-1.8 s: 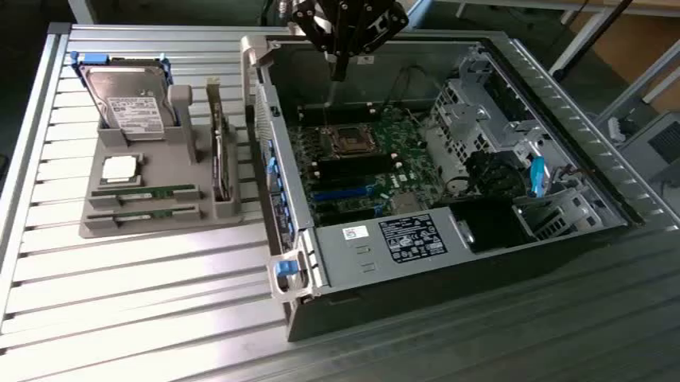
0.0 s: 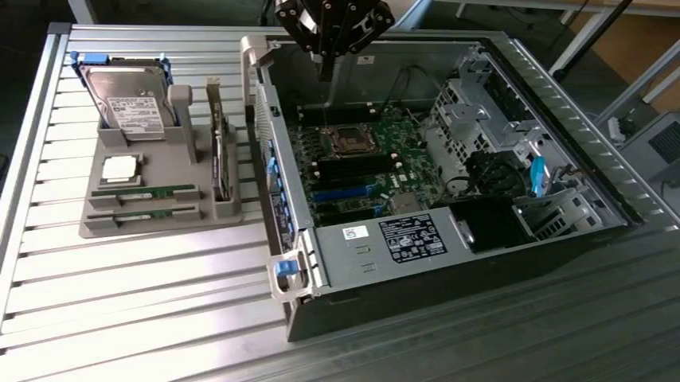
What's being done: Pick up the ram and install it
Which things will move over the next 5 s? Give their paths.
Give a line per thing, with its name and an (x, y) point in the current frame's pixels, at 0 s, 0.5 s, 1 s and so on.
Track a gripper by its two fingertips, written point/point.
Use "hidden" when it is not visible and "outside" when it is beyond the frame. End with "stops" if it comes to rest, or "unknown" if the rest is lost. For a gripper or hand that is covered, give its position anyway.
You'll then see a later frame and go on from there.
gripper: (326, 77)/(326, 77) (325, 77)/(325, 77) (322, 77)/(322, 77) (320, 77)/(320, 77) (318, 77)/(318, 77) (316, 77)/(316, 77) (312, 77)/(312, 77) (310, 77)/(310, 77) (305, 78)/(305, 78) (301, 78)/(301, 78) (296, 78)/(296, 78)

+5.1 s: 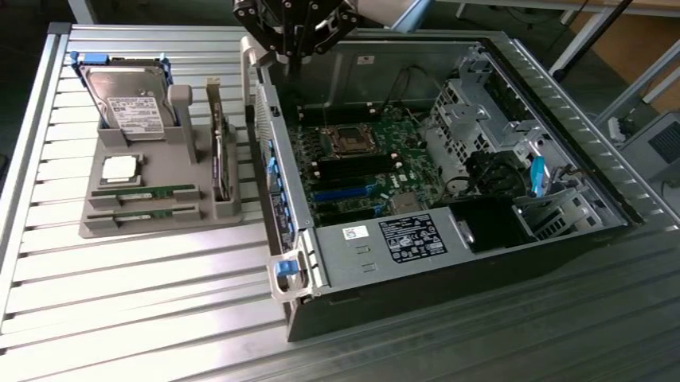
gripper: (295, 78)/(295, 78) (285, 78)/(285, 78) (275, 79)/(275, 79) (269, 79)/(269, 79) (264, 79)/(264, 79) (259, 79)/(259, 79) (253, 79)/(253, 79) (246, 80)/(246, 80) (238, 80)/(238, 80) (229, 80)/(229, 80) (220, 81)/(220, 81)

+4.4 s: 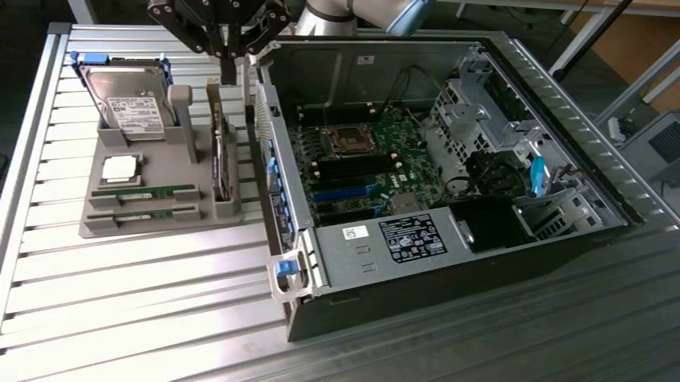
gripper: (231, 80)/(231, 80) (221, 81)/(221, 81) (214, 81)/(214, 81) (205, 81)/(205, 81) (198, 81)/(198, 81) (193, 82)/(193, 82) (181, 82)/(181, 82) (159, 84)/(159, 84) (159, 87)/(159, 87) (159, 97)/(159, 97) (159, 102)/(159, 102)

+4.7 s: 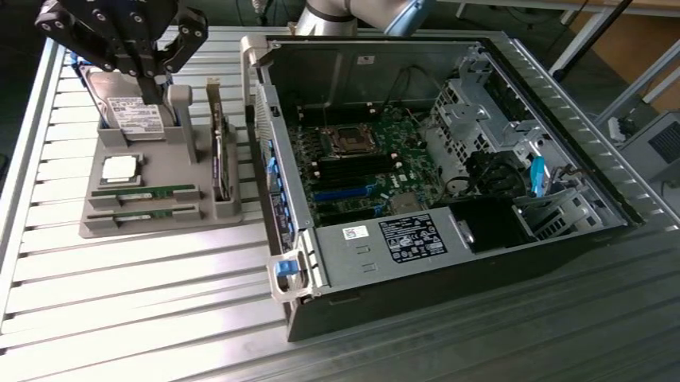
gripper: (159, 99)/(159, 99) (158, 105)/(158, 105) (158, 109)/(158, 109) (158, 114)/(158, 114) (158, 118)/(158, 118) (158, 122)/(158, 122) (158, 124)/(158, 124) (158, 128)/(158, 128) (158, 133)/(158, 133) stops

